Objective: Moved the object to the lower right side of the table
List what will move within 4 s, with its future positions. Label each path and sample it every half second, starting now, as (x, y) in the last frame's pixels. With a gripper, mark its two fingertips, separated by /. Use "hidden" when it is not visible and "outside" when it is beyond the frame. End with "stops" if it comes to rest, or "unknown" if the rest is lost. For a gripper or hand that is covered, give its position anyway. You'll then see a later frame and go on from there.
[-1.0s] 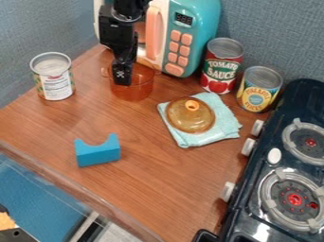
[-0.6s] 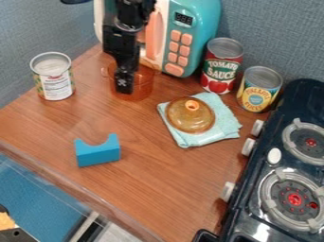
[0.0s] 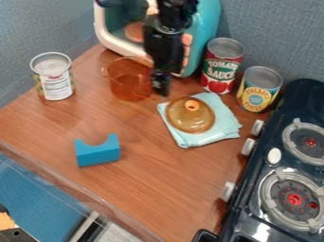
transparent orange pot lid: (190, 115) (190, 115) (190, 115) (191, 113) (191, 112) (190, 122) (181, 145) (164, 183) (161, 195)
black robot gripper: (160, 94)/(174, 74) (185, 107)/(200, 89) (186, 113)/(200, 98) (188, 110)/(198, 100) (189, 109)/(197, 101) (185, 119)/(194, 109) (176, 142)/(186, 130) (159, 180)/(171, 166) (157, 192)/(170, 178)

